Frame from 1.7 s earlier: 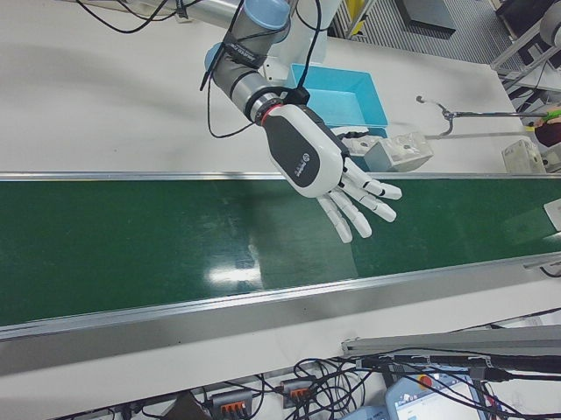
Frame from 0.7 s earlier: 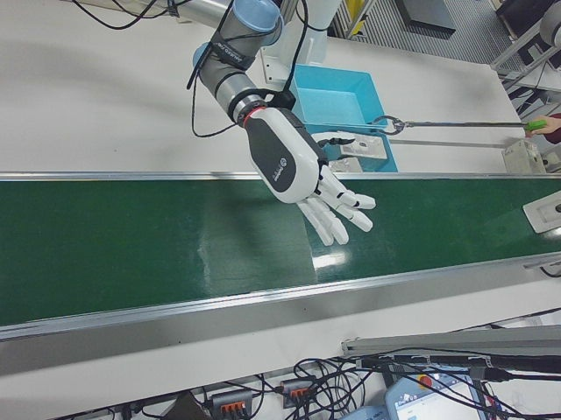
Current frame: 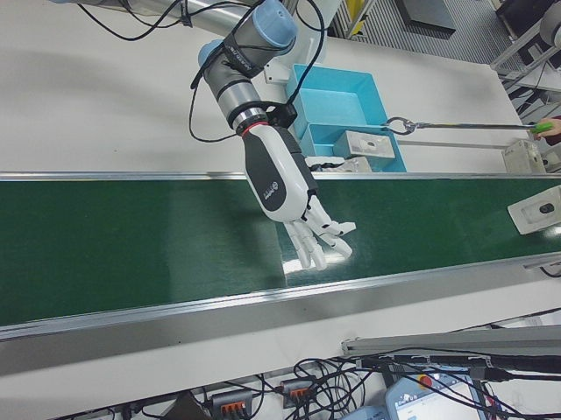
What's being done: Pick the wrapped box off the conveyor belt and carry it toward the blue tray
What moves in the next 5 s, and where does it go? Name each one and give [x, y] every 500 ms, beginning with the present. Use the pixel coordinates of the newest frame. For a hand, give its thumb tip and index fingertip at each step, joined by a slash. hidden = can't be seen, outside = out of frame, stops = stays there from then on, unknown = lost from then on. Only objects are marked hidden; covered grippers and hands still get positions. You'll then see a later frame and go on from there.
wrapped white box: [542, 208] [532, 209] [522, 209] [513, 210] [502, 211] [489, 212] [475, 212] [461, 213] [447, 214] [430, 214] [413, 215]
reacher tool with green handle: [473, 126] [478, 127] [480, 124] [479, 116] [479, 111] stops
white five-fingered robot hand: [344, 160]/[355, 226] [347, 157]/[358, 235] [350, 156]/[360, 241] [352, 155]/[362, 240] [352, 155]/[363, 241] [350, 154]/[362, 244] [348, 156]/[359, 247] [345, 160]/[355, 251] stops
human hand: [538, 135]/[540, 123] [540, 134]/[542, 122] [543, 134]/[544, 122] [548, 133]/[545, 123] [551, 132]/[546, 124] outside outside outside outside outside outside

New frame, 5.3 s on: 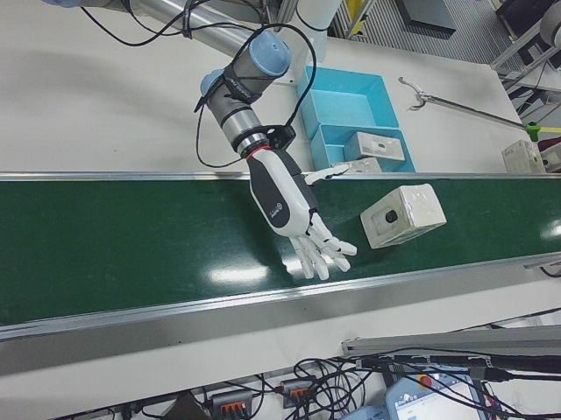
wrapped white box: [403, 215] [385, 216] [368, 215] [353, 211] [353, 191] [381, 143] [396, 114] [398, 103] [399, 97] [378, 116] [350, 139]
white five-fingered robot hand: [349, 166]/[356, 251] [349, 169]/[357, 250] [350, 171]/[359, 249] [348, 176]/[358, 240] [350, 163]/[366, 214] [365, 117]/[396, 166] [375, 90]/[413, 135] [380, 82]/[416, 121] [385, 77]/[420, 112] [393, 75]/[430, 116] [401, 77]/[440, 122]

